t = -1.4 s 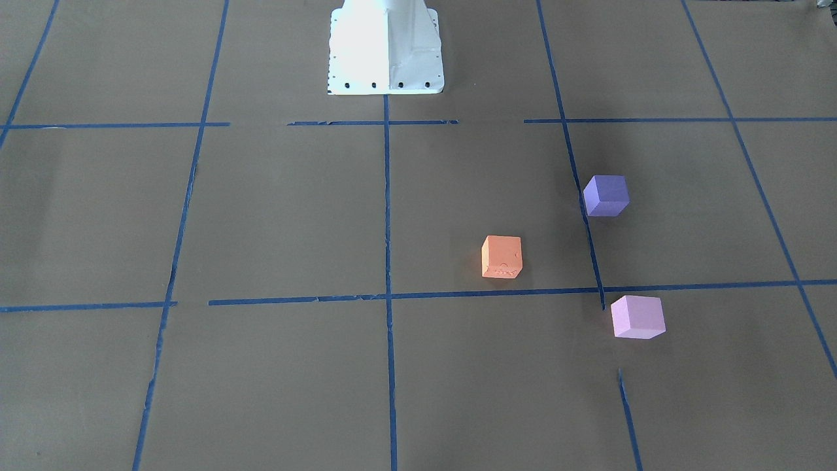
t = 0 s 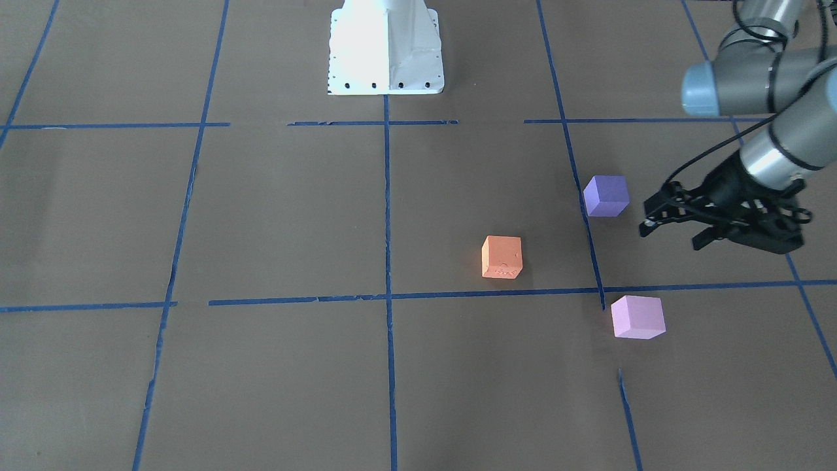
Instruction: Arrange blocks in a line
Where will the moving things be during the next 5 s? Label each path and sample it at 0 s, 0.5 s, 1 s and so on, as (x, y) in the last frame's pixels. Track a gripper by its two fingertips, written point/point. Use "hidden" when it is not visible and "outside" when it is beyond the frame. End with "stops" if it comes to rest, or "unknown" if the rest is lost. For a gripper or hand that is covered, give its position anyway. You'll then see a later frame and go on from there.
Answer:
orange block: (502, 256) (502, 256) (503, 257) (505, 258) (514, 259) (592, 256) (624, 255) (631, 254) (628, 254) stops
robot's left gripper: (691, 248)/(641, 234) (566, 262)/(518, 254) (536, 259)/(490, 255) (527, 258)/(483, 256) (518, 260)/(490, 259) (595, 257)/(567, 256) (643, 252)/(616, 253) (641, 255)/(612, 255) (650, 253)/(606, 253) (715, 265)/(667, 264) outside/(812, 251)

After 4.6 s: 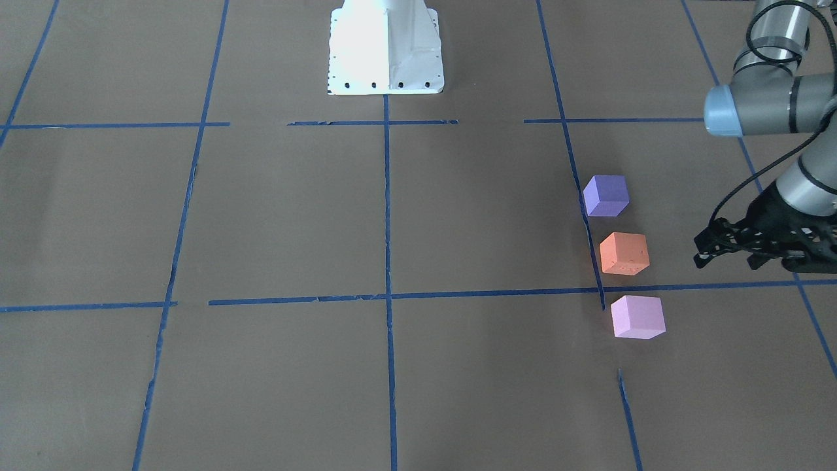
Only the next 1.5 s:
robot's left gripper: (749, 269)/(698, 266) outside outside outside

